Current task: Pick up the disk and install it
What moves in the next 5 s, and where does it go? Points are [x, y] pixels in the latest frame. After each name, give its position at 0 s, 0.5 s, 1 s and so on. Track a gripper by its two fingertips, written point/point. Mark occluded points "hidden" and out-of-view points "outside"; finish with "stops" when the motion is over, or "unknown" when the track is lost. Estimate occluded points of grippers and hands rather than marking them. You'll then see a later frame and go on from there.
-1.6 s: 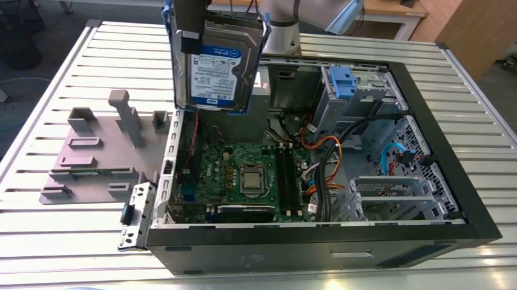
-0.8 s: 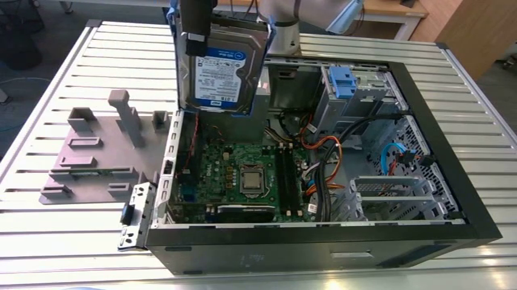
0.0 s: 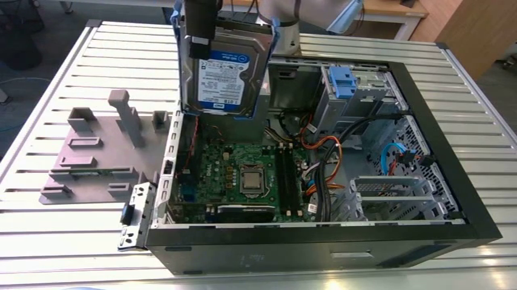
hard disk in blue caddy: [225, 68] [226, 71] [227, 74] [228, 76] [230, 78] [231, 80] [232, 82] [233, 84] [235, 86] stops
gripper: [201, 41]/[199, 55] [203, 44]/[201, 58] [204, 47]/[202, 61] [205, 49]/[203, 64] [206, 51]/[204, 66] [207, 54]/[205, 69] [208, 56]/[206, 71] [209, 58]/[208, 73] [211, 60]/[209, 75] stops

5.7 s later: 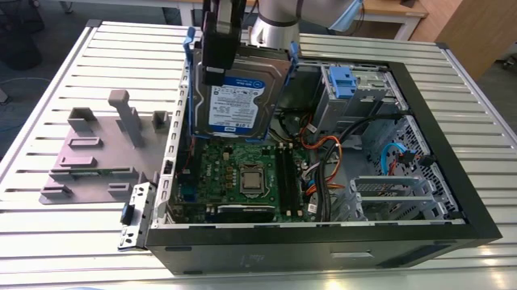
hard disk in blue caddy: [238, 91] [239, 93] [240, 94] [241, 95] [242, 96] [243, 97] [244, 98] [245, 100] [246, 101] [247, 104] [248, 106]
gripper: [214, 65]/[212, 81] [215, 67]/[213, 83] [216, 68]/[215, 84] [217, 69]/[215, 85] [218, 71]/[216, 87] [219, 72]/[217, 88] [220, 73]/[218, 90] [220, 74]/[219, 91] [221, 76]/[220, 93] [222, 77]/[221, 95] [223, 79]/[222, 97]

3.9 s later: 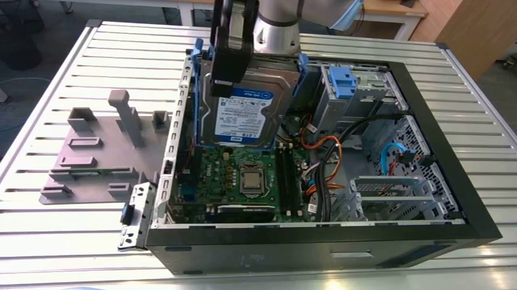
hard disk in blue caddy: [246, 101] [247, 103] [248, 106] [249, 108] [250, 110] [258, 115] [265, 118] [273, 119] [280, 117] [281, 113] [284, 111]
gripper: [221, 75]/[220, 92] [222, 77]/[221, 94] [223, 79]/[222, 96] [224, 82]/[223, 99] [225, 85]/[224, 103] [230, 89]/[229, 108] [239, 93]/[239, 111] [250, 95]/[251, 114] [256, 92]/[257, 111] [257, 85]/[258, 104] [257, 85]/[258, 104]

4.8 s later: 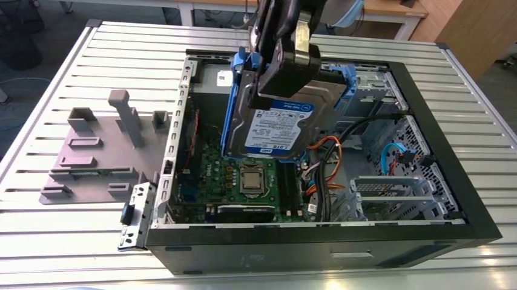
hard disk in blue caddy: [282, 110] [288, 113] [294, 116] [300, 119] [306, 122] [311, 124] [317, 126] [322, 128] [328, 130] [334, 132] [343, 133]
gripper: [257, 85]/[258, 104] [258, 85]/[258, 105] [263, 89]/[264, 108] [272, 92]/[274, 112] [281, 96]/[283, 116] [288, 98]/[291, 118] [294, 101]/[297, 121] [299, 103]/[303, 123] [305, 105]/[309, 125] [312, 107]/[316, 127] [323, 108]/[329, 129]

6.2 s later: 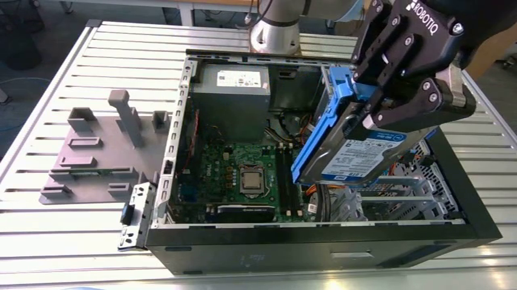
hard disk in blue caddy: [364, 136] [368, 136] [376, 138] [386, 139] [399, 139] [409, 140] [414, 141] [420, 142] [425, 144] [432, 145] [427, 146]
gripper: [346, 113]/[352, 134] [349, 113]/[354, 134] [358, 115]/[364, 135] [369, 115]/[376, 136] [381, 116]/[388, 137] [392, 117]/[400, 138] [404, 118]/[412, 139] [415, 120]/[424, 140] [425, 121]/[435, 142] [435, 122]/[445, 143] [434, 123]/[444, 144]

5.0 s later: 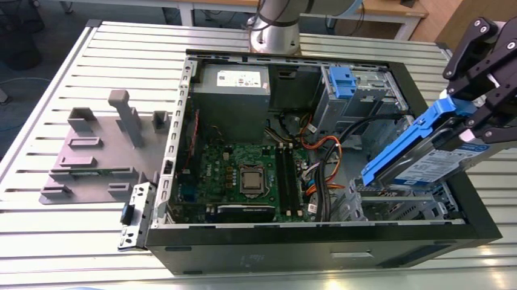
hard disk in blue caddy: [427, 146] [428, 146] [429, 147] [430, 147] [428, 148] [427, 149] [424, 150] [421, 153] [418, 154] [416, 156] [413, 157]
gripper: [434, 123]/[444, 144] [426, 124]/[436, 144] [432, 125]/[442, 145] [433, 125]/[442, 145] [432, 125]/[441, 146] [430, 126]/[440, 147] [429, 128]/[438, 148] [426, 130]/[435, 150] [424, 132]/[433, 152] [421, 134]/[430, 154] [418, 136]/[427, 156]

